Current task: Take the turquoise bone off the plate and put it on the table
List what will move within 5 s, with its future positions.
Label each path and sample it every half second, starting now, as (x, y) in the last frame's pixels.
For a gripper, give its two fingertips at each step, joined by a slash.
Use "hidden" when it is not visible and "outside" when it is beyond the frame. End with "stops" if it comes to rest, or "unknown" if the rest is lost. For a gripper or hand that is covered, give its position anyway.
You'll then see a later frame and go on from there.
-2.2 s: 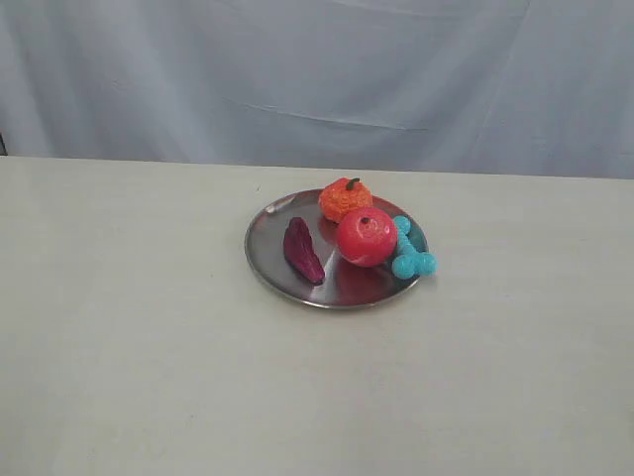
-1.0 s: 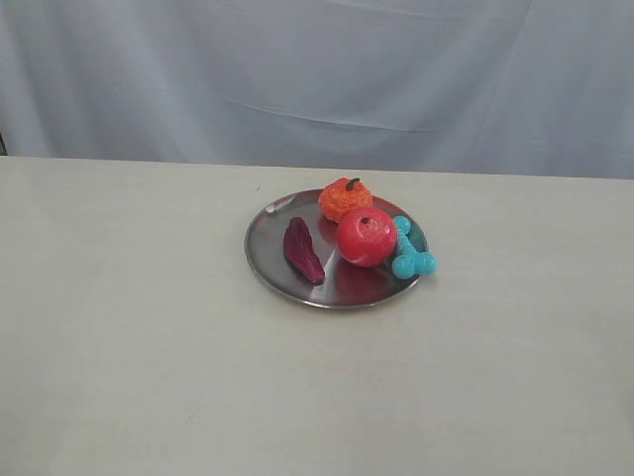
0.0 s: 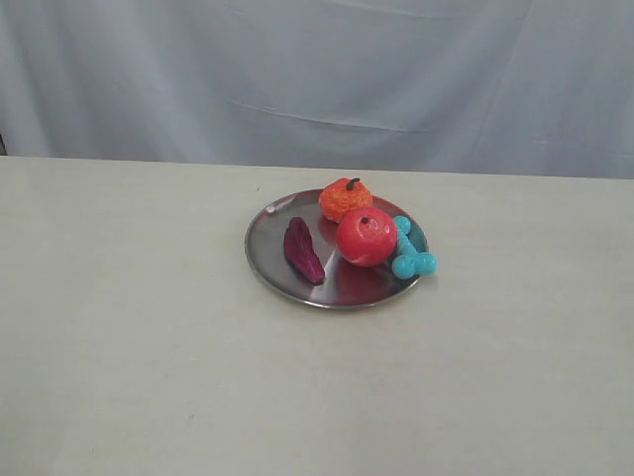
turquoise toy bone: (406, 247) (406, 247) (406, 247) (406, 247) (406, 247) (406, 247) (408, 231) (432, 157) (508, 98) (557, 167) (516, 264)
red apple: (367, 237) (367, 237) (367, 237) (367, 237) (366, 237) (362, 235) (354, 239) (366, 254) (365, 253) (350, 252) (342, 248)
robot's right gripper: outside outside outside (482, 146)/(483, 146) (412, 200)/(450, 192) (390, 229)/(423, 222) (389, 247)/(408, 242) (402, 152)/(424, 148) (480, 70)/(508, 67) (544, 162)/(571, 163) (494, 264)/(518, 265)

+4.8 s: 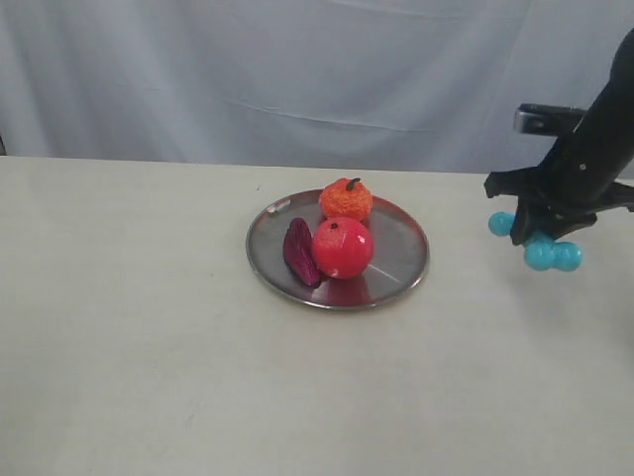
turquoise toy bone: (534, 241) (489, 298) (486, 301) stops
robot's right gripper: (514, 234)/(539, 236) (471, 292)/(494, 293) (465, 292)/(495, 293) (510, 122)/(510, 122) outside outside outside outside outside outside outside

